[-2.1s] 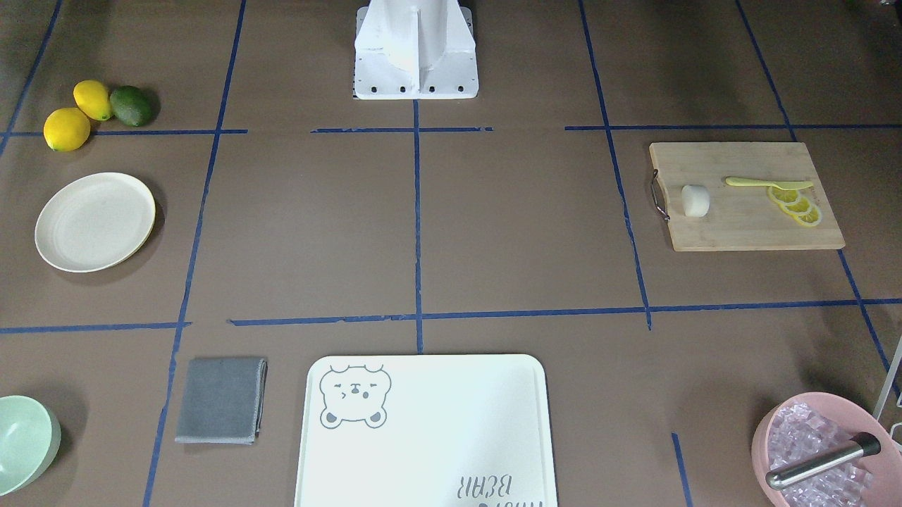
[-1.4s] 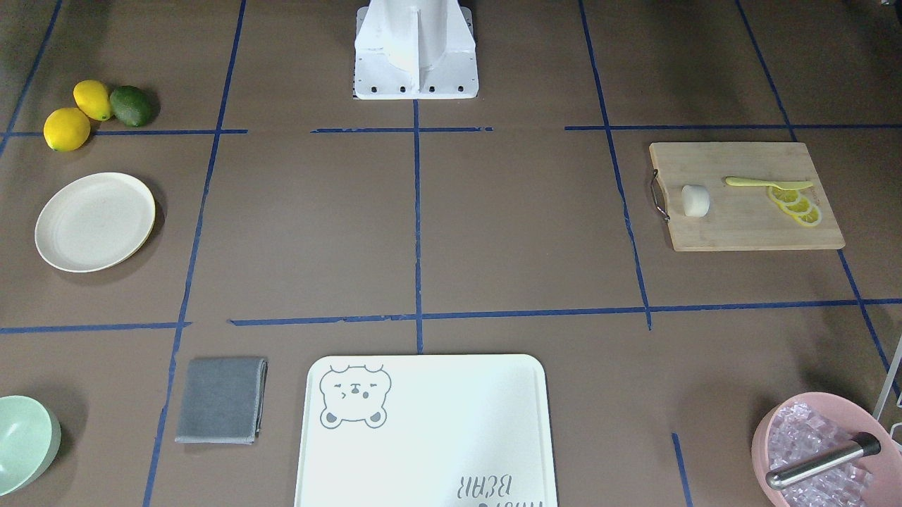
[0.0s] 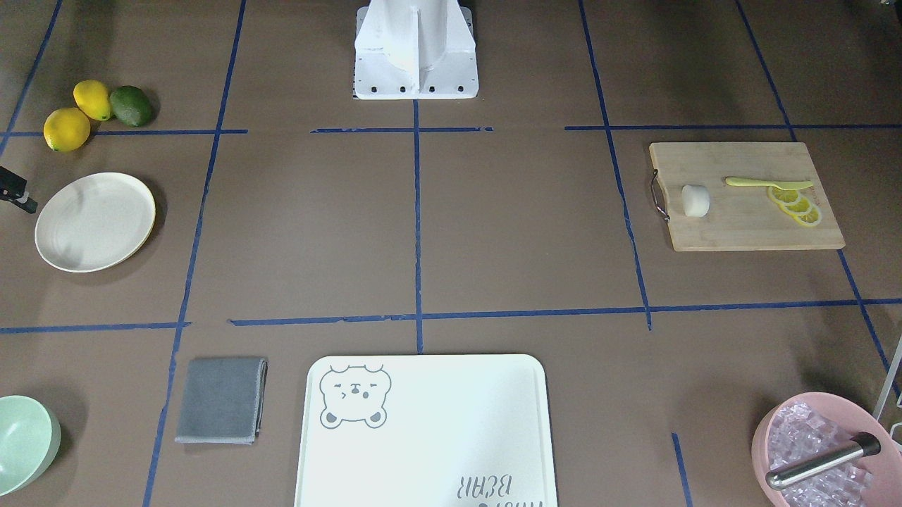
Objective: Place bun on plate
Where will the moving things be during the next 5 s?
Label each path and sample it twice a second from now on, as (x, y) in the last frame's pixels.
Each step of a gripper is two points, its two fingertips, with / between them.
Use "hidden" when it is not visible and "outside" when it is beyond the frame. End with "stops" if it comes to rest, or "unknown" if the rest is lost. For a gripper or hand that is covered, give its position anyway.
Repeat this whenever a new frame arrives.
white round plate: (94, 221) (94, 221) (95, 221) (107, 220) (122, 222) (164, 246) (250, 245) (337, 243) (423, 241) stops
robot's right gripper: (30, 210)/outside (49, 211)/(4, 221) (60, 214)/(23, 223) (58, 224)/(44, 228) (69, 233)/(66, 234) (170, 256)/(167, 256) (316, 252)/(314, 253) (373, 239)/(371, 239) (378, 234)/(371, 235) (367, 241)/(326, 243) (264, 264)/(209, 268)

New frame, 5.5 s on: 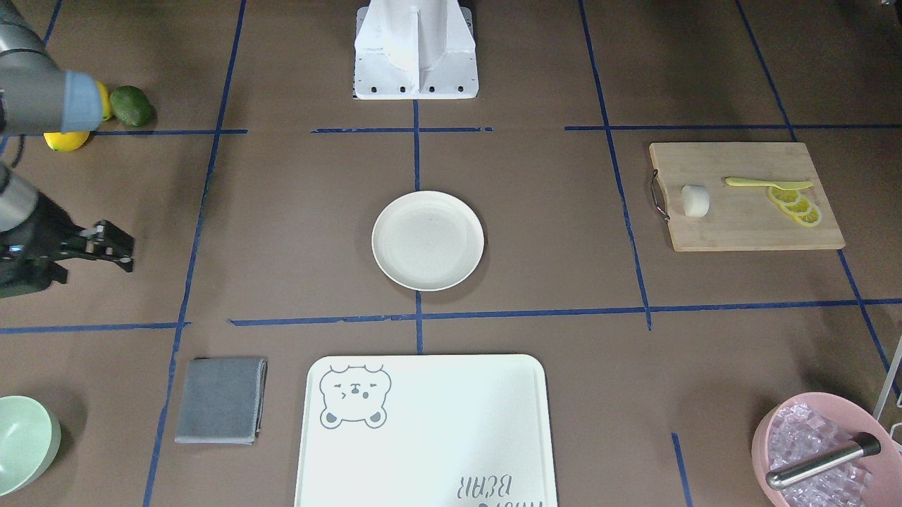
small white bun: (695, 200) (695, 200) (695, 200) (695, 200) (695, 200) (695, 200) (695, 200) (695, 200) (689, 201) (679, 203) (668, 205)
robot's left gripper: outside outside outside outside/(896, 187) (890, 212)/(837, 198) (828, 209)/(777, 200) (765, 208)/(716, 201) (736, 209)/(689, 200) (726, 209)/(682, 201) (706, 207)/(682, 203) (680, 207)/(664, 205)
robot's right gripper: (55, 258)/outside outside outside outside outside stops

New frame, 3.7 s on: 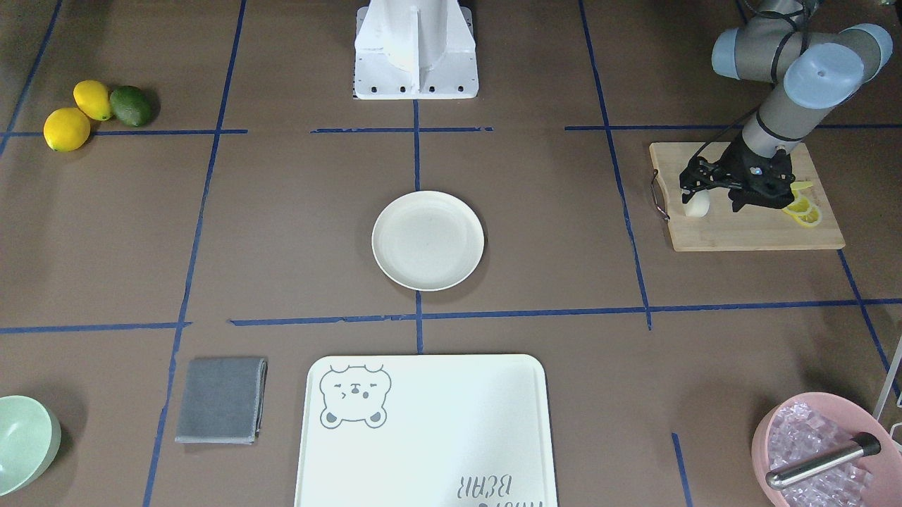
small white bun: (695, 200) (684, 202) (674, 204) (663, 206) (526, 201) (449, 206) (427, 222) (423, 234) stops
robot's left gripper: (732, 210)/(686, 202) (719, 207)/(678, 200) (696, 206)/(681, 203) (642, 210)/(625, 209) (512, 199)/(494, 199) (444, 208)/(426, 209) (430, 230)/(412, 230) (440, 233)/(401, 234) (506, 216)/(453, 213) (736, 214)/(676, 199) outside/(894, 179)

